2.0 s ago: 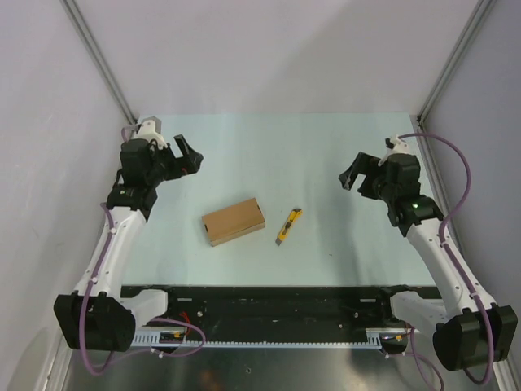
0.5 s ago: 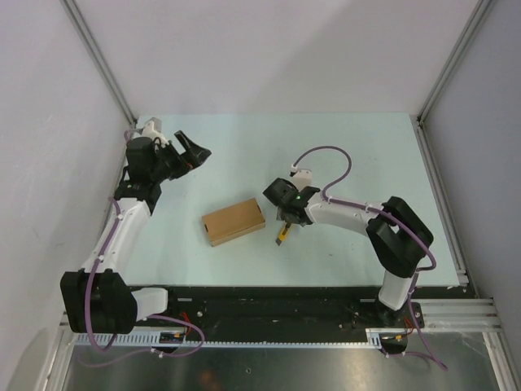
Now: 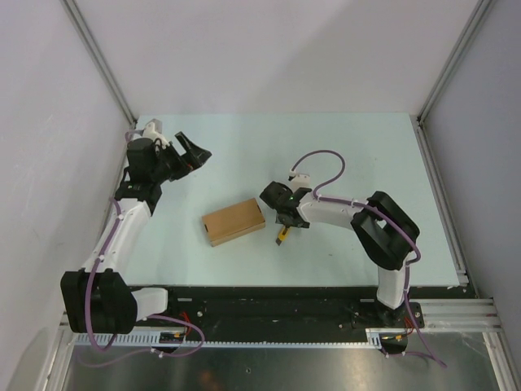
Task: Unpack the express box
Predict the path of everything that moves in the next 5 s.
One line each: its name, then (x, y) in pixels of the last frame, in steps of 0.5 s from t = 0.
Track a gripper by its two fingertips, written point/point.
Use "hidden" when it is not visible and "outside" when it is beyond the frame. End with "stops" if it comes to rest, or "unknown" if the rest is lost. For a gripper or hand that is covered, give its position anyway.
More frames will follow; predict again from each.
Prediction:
yellow utility knife: (288, 226) (292, 224) (304, 205) (315, 189) (321, 184) (325, 180) (325, 170) (324, 162) (324, 162) (322, 167) (322, 169)
robot's left gripper: (189, 163)/(208, 153) (196, 164)/(216, 155) (220, 166)/(241, 164) (278, 188)/(296, 193) (306, 180)/(321, 185) (322, 190)/(322, 190) (324, 184)/(324, 184) (314, 168)/(314, 168) (316, 173)/(316, 173) (314, 180)/(314, 180) (312, 181)/(312, 182)
robot's right gripper: (288, 218)/(303, 221) (295, 212)/(295, 212) (309, 190)/(309, 190) (320, 172)/(320, 172) (326, 170)/(326, 170) (329, 169)/(333, 171) (340, 156)/(364, 171) (319, 164)/(339, 163) (313, 161)/(325, 154) (315, 167)/(321, 157) (318, 168)/(319, 167)

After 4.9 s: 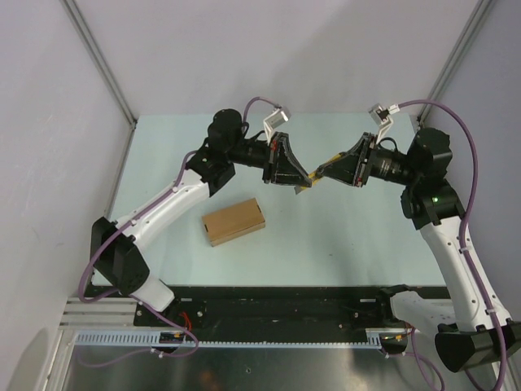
yellow utility knife: (322, 170) (323, 165) (323, 150) (324, 141) (327, 136) (328, 136) (329, 143) (329, 147) stops
robot's left gripper: (312, 182)/(312, 182) (305, 168)/(307, 181) (303, 151)/(307, 154) (308, 148)/(308, 148) (310, 144)/(310, 144) (311, 144)/(311, 144) (310, 151)/(310, 151) (313, 155)/(313, 155) stops
robot's right gripper: (318, 168)/(318, 168) (321, 160)/(322, 160) (322, 144)/(323, 143) (323, 134)/(323, 134) (322, 132)/(324, 132) (318, 137)/(323, 137) (322, 135)/(324, 137) (322, 141)/(324, 143) (322, 144)/(324, 145) (321, 146)/(323, 147) (321, 149)/(322, 149)

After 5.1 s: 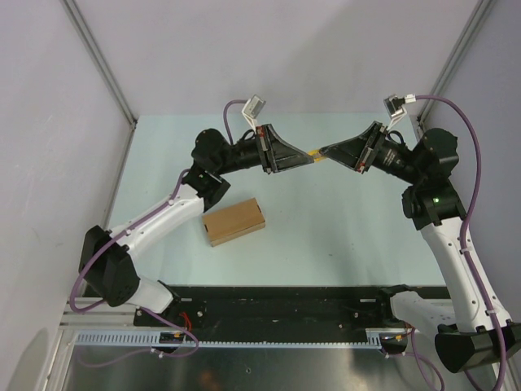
brown cardboard box: (234, 222) (234, 222) (234, 222) (234, 222) (241, 221) (262, 222) (265, 223) (266, 223) (267, 224) (264, 223) (261, 223)
yellow utility knife: (331, 151) (328, 161) (301, 193) (299, 201) (299, 202) (305, 200) (306, 201) (305, 200) (305, 199) (306, 190) (309, 180)
robot's left gripper: (314, 158)/(314, 158) (270, 141)/(275, 141) (196, 201)/(214, 188) (178, 221)/(195, 210) (202, 222)/(208, 220) (233, 235)/(239, 235) (227, 209)/(240, 211) (229, 219)/(237, 219) (241, 231)/(247, 231) (254, 240)/(261, 240) (234, 209)/(245, 208)
robot's right gripper: (322, 150)/(322, 150) (322, 158)/(323, 158) (294, 192)/(296, 191) (292, 201)/(294, 201) (292, 202)/(294, 202) (301, 200)/(303, 200) (303, 216)/(305, 216) (293, 221)/(296, 221) (301, 200)/(303, 200) (292, 191)/(294, 191) (298, 179)/(300, 179)

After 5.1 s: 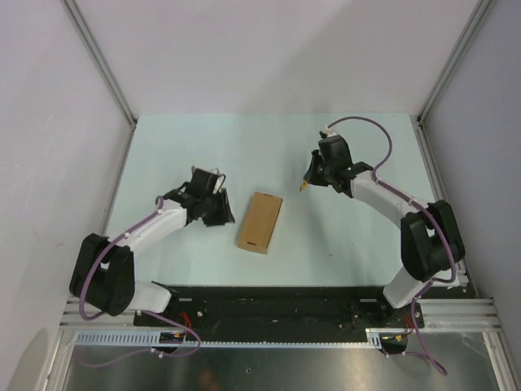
brown cardboard box: (260, 222) (268, 221) (274, 219) (275, 219) (275, 219) (275, 219) (275, 219) (275, 219) (275, 219) (276, 219) (280, 221)
yellow utility knife: (309, 178) (310, 185) (305, 196) (296, 190) (294, 189) (293, 189) (293, 190) (293, 190) (293, 190) (293, 192) (292, 198)
robot's left gripper: (226, 222)/(234, 220) (247, 243)/(255, 242) (236, 224)/(253, 223) (253, 205)/(274, 201) (251, 211)/(273, 206) (255, 208)/(274, 204) (257, 209)/(274, 204) (257, 209)/(275, 204) (258, 209)/(275, 204) (259, 209)/(274, 204) (263, 212)/(275, 205)
robot's right gripper: (306, 178)/(308, 178) (314, 186)/(316, 187) (302, 192)/(305, 192) (291, 185)/(294, 185) (290, 185)/(292, 185) (289, 183)/(292, 183) (290, 183)/(292, 183) (290, 182)/(292, 182) (290, 182)/(292, 182) (289, 184)/(291, 184) (290, 189)/(292, 189)

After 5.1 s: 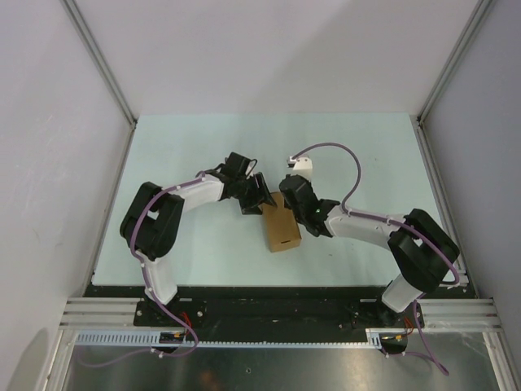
yellow utility knife: (292, 200) (293, 203) (294, 209) (297, 220) (299, 229) (300, 232) (305, 226) (311, 219) (313, 213) (312, 208) (310, 208)
robot's left gripper: (263, 212)/(275, 205) (263, 212)/(275, 205) (263, 212)/(275, 205) (263, 213)/(275, 205) (264, 214)/(275, 206) (264, 215)/(274, 206) (265, 215)/(275, 206) (261, 210)/(273, 202) (258, 207)/(275, 199) (259, 205)/(275, 198) (264, 196)/(272, 193)
robot's right gripper: (290, 191)/(292, 191) (292, 197)/(294, 196) (295, 205)/(297, 205) (298, 219)/(301, 219) (300, 229)/(303, 229) (302, 233)/(304, 232) (302, 234)/(304, 233) (304, 225)/(307, 225) (313, 207)/(316, 207) (307, 200)/(310, 200) (303, 212)/(305, 212)

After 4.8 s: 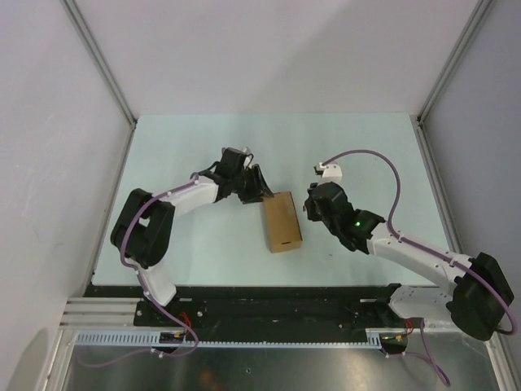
brown cardboard box: (282, 222) (282, 222) (283, 221) (284, 221) (283, 221) (278, 220) (264, 221) stops
yellow utility knife: (311, 206) (309, 211) (306, 216) (305, 220) (310, 218) (311, 216) (310, 212) (299, 221) (274, 238) (252, 250) (248, 253)
robot's left gripper: (263, 199)/(273, 195) (263, 190)/(272, 187) (259, 205)/(271, 201) (263, 214)/(270, 212) (268, 214)/(268, 214) (263, 216)/(263, 216) (251, 230)/(251, 230) (233, 212)/(233, 212) (233, 178)/(239, 176) (245, 186)/(251, 182) (250, 190)/(256, 187)
robot's right gripper: (308, 202)/(311, 202) (281, 232)/(282, 231) (280, 233)/(282, 232) (299, 218)/(301, 217) (304, 216)/(306, 215) (305, 214)/(308, 214) (305, 210)/(307, 209) (297, 213)/(299, 213) (258, 239)/(260, 237) (248, 246)/(249, 245) (252, 244)/(254, 243)

